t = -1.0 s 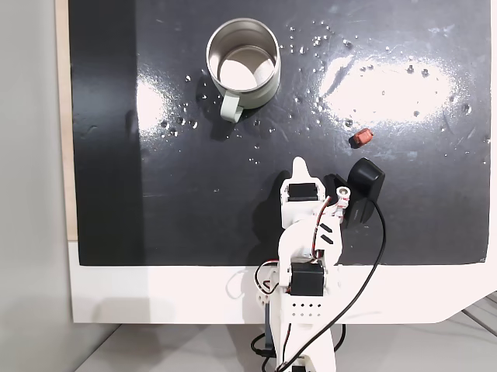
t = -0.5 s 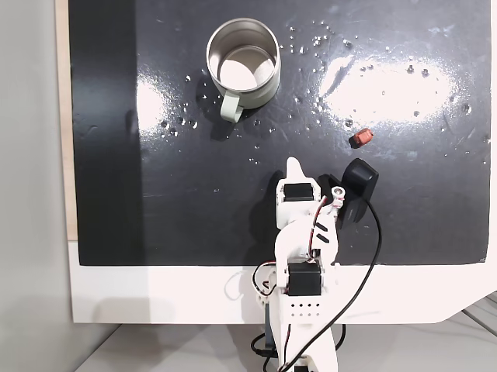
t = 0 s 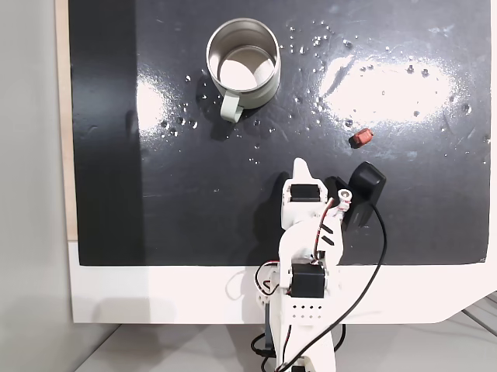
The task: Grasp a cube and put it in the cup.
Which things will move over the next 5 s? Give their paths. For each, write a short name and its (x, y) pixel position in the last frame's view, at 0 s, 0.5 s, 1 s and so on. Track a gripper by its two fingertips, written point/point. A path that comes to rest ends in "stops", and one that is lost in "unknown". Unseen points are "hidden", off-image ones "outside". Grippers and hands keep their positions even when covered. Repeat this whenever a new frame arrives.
gripper: (304, 162)/(304, 162) (317, 150)/(317, 150) (322, 148)/(322, 148) (361, 146)/(361, 146) (372, 144)/(372, 144) (371, 141)/(371, 141) (368, 147)/(361, 116) (384, 147)/(378, 110) (373, 145)/(368, 110) (363, 152)/(358, 121) (362, 153)/(360, 142)

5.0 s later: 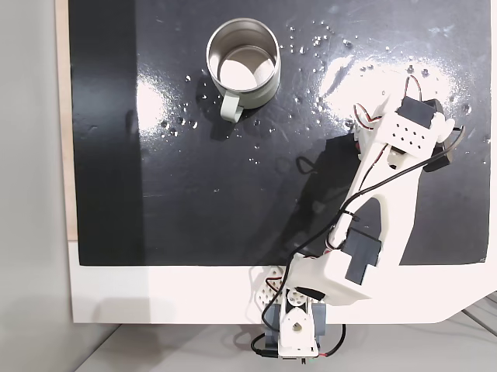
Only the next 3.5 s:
gripper: (362, 153)/(360, 142) (361, 155)/(360, 147) (361, 141)/(360, 132) (373, 121)/(372, 111) (355, 74)/(354, 64) (266, 49)/(264, 40) (244, 53)/(241, 45) (244, 54)/(233, 21)

